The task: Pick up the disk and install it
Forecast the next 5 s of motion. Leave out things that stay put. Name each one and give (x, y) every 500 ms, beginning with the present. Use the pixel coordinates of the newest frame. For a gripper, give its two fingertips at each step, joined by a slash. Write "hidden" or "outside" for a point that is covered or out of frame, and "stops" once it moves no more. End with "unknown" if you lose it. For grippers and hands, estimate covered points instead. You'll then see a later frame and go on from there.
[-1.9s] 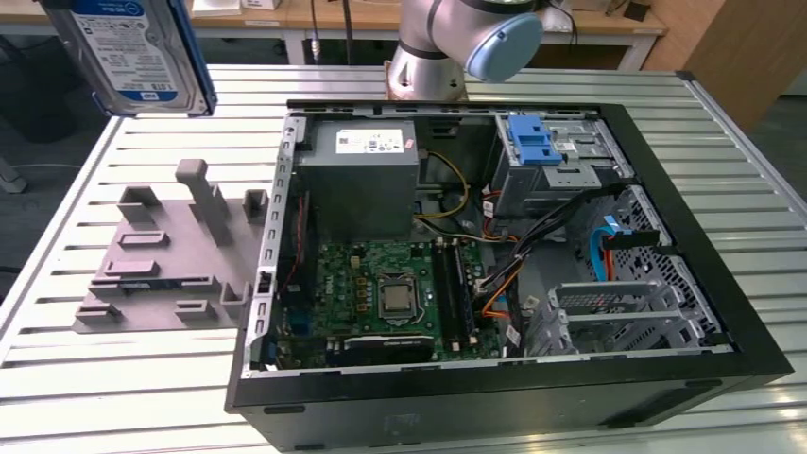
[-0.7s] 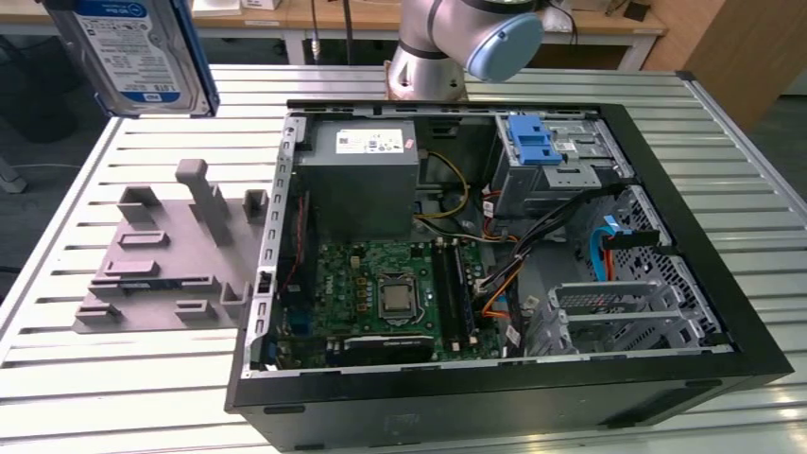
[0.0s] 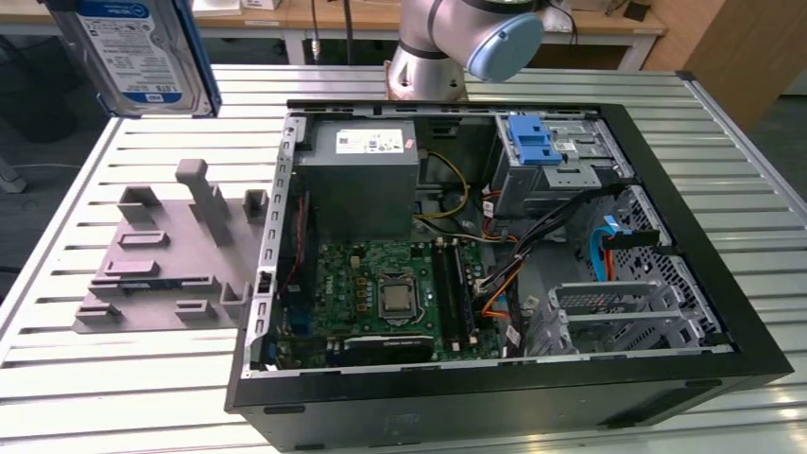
hard disk in blue caddy: (140, 50) (142, 51) (143, 52) (145, 52) (146, 52) (148, 53) (149, 53) (151, 54) stops
gripper: outside/(73, 12) outside/(75, 12) outside/(77, 13) outside/(78, 13) outside/(80, 14) outside/(82, 14) (97, 0)/(84, 15) (98, 1)/(85, 16) stops

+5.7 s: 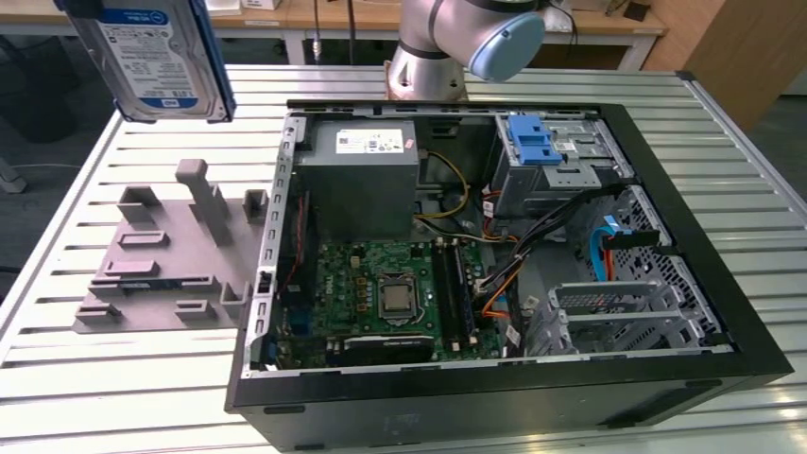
hard disk in blue caddy: (158, 55) (159, 56) (161, 57) (162, 57) (163, 58) (164, 59) (166, 60) (167, 61) (168, 62) (171, 64) (176, 66)
gripper: (106, 3)/(93, 19) (107, 4)/(95, 19) (109, 5)/(96, 20) (110, 5)/(98, 21) (111, 6)/(99, 21) (113, 7)/(101, 22) (115, 8)/(103, 23) (117, 8)/(105, 24) (117, 10)/(105, 26) (118, 13)/(106, 28) (123, 14)/(111, 30)

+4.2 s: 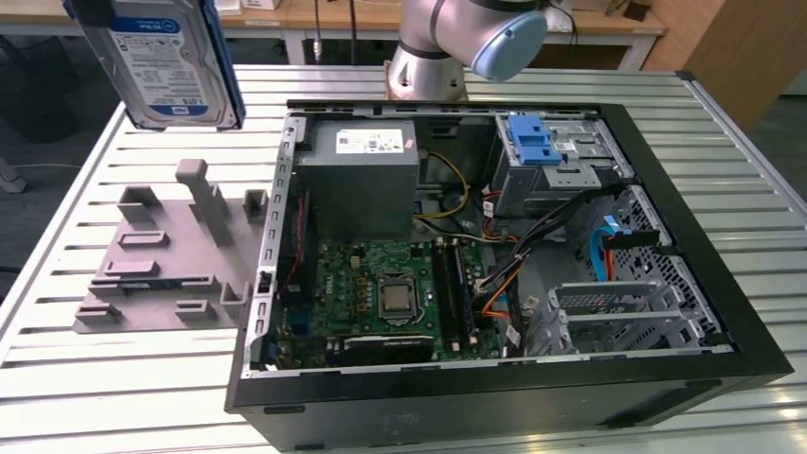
hard disk in blue caddy: (169, 63) (173, 65) (177, 67) (179, 67) (180, 67) (182, 67) (185, 67) (188, 67) stops
gripper: (117, 11)/(105, 27) (120, 13)/(108, 29) (126, 15)/(114, 30) (128, 15)/(117, 31) (129, 15)/(118, 31) (131, 15)/(120, 31) (134, 15)/(123, 31) (137, 15)/(126, 31) (140, 15)/(129, 31) stops

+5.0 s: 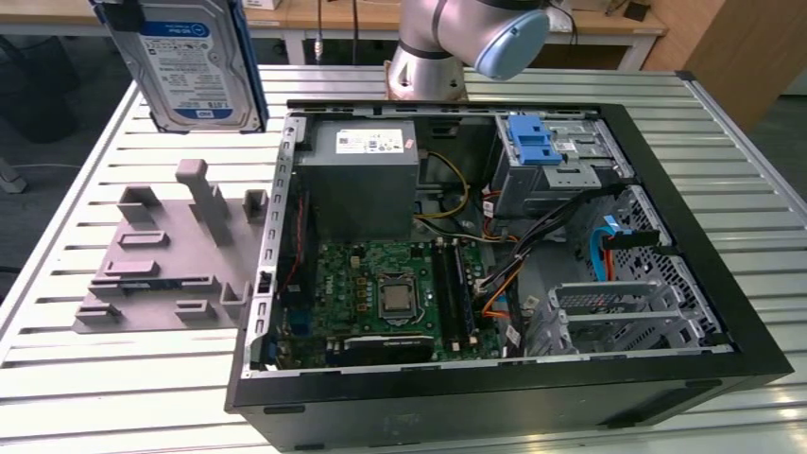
hard disk in blue caddy: (194, 67) (197, 67) (199, 67) (202, 67) (204, 67) (207, 67) (210, 67) (212, 67) stops
gripper: (145, 15)/(134, 31) (148, 15)/(137, 31) (150, 16)/(139, 31) (152, 16)/(142, 31) (156, 16)/(145, 31) (159, 16)/(149, 31) (162, 16)/(152, 32) (163, 16)/(154, 32) (165, 16)/(155, 32) stops

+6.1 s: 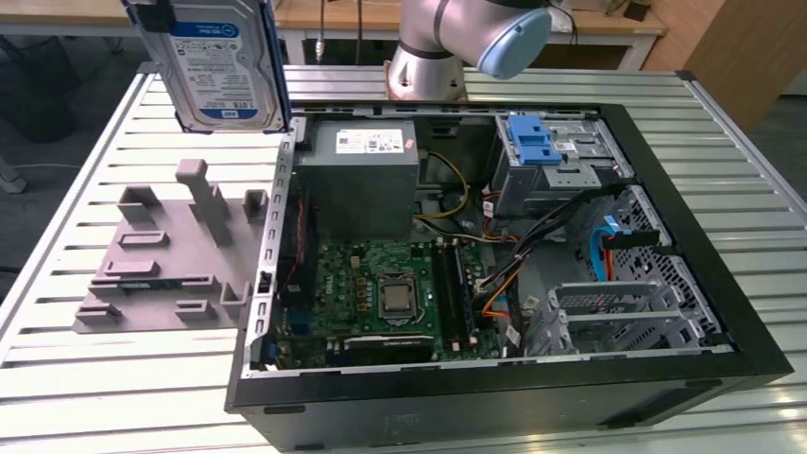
hard disk in blue caddy: (222, 67) (224, 67) (226, 67) (228, 67) (231, 67) (233, 67) (236, 67) (238, 67) stops
gripper: (174, 16)/(165, 32) (176, 16)/(167, 32) (179, 16)/(170, 32) (181, 16)/(172, 32) (184, 16)/(175, 32) (188, 16)/(179, 32) (191, 16)/(183, 32) (194, 17)/(186, 32) (197, 17)/(189, 32) stops

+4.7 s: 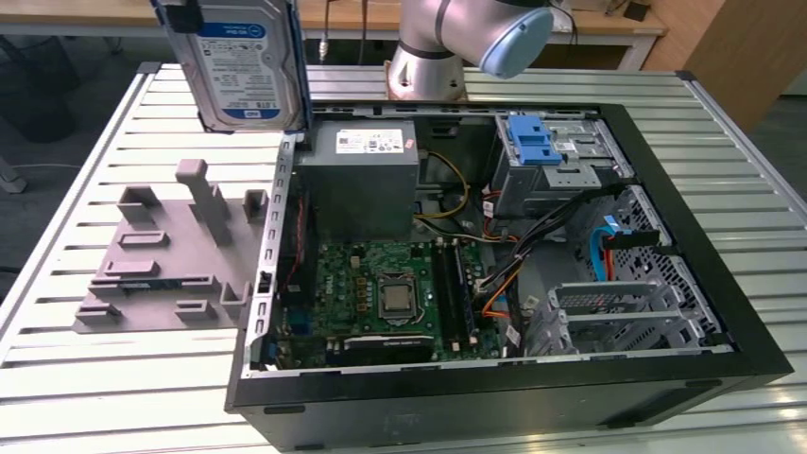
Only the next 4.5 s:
hard disk in blue caddy: (243, 67) (245, 67) (247, 67) (249, 67) (251, 67) (253, 67) (255, 67) stops
gripper: (201, 17)/(193, 32) (203, 17)/(195, 32) (205, 17)/(197, 33) (207, 17)/(199, 33) (209, 17)/(201, 33) (210, 17)/(203, 33) (212, 17)/(204, 33) (213, 17)/(206, 33) (216, 17)/(209, 33) (220, 17)/(213, 33)

